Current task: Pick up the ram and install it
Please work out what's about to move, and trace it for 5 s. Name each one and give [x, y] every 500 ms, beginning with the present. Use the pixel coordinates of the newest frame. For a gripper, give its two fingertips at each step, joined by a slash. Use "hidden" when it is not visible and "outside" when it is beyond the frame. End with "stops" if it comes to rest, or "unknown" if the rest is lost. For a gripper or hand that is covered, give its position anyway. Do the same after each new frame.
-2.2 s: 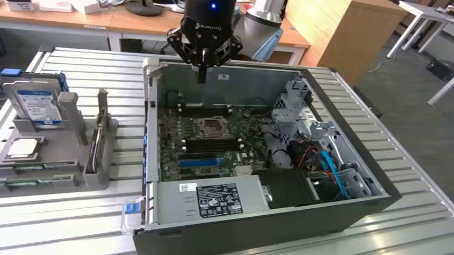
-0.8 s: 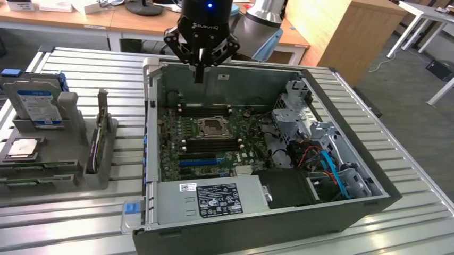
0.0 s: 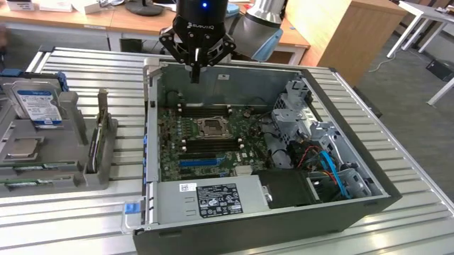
black robot gripper: [193, 83]/[197, 83] [191, 83]/[195, 83] [188, 83]/[192, 83] [186, 82]/[190, 82] [183, 82]/[188, 82] [180, 82]/[184, 82] [177, 82]/[181, 82] [174, 82]/[178, 82] [170, 82]/[175, 82] [167, 82]/[171, 82] [162, 82]/[167, 82]

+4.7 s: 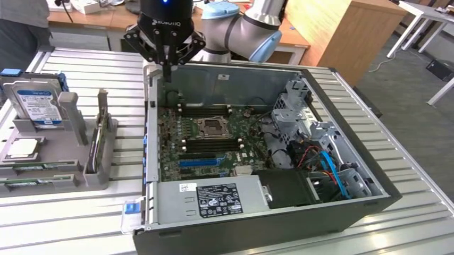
black robot gripper: [165, 82]/[170, 82] [161, 82]/[165, 82] [156, 81]/[161, 81] [151, 81]/[156, 81] [146, 81]/[151, 81] [141, 81]/[146, 81] [135, 81]/[140, 81] [128, 81]/[133, 81] [121, 81]/[126, 81] [114, 80]/[119, 80] [107, 80]/[112, 80]

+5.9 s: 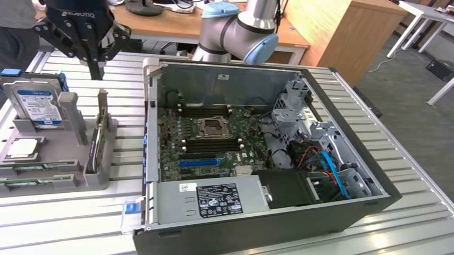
black robot gripper: [94, 79]/[99, 79] [85, 79]/[90, 79] [74, 79]/[80, 79] [66, 79]/[72, 79] [59, 79]/[65, 79] [52, 79]/[58, 79] [45, 79]/[51, 79] [38, 79]/[44, 79] [31, 79]/[37, 79] [24, 79]/[30, 79] [17, 79]/[23, 79]

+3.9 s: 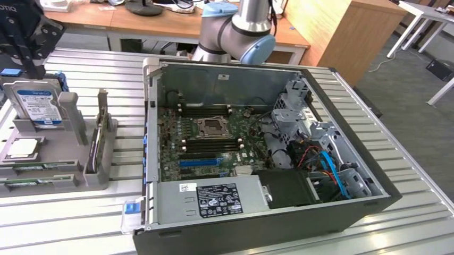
black robot gripper: [33, 79]/[38, 79] [26, 79]/[31, 79] [18, 79]/[24, 79] [15, 79]/[20, 79] [13, 79]/[19, 79] [11, 81]/[17, 81] stops

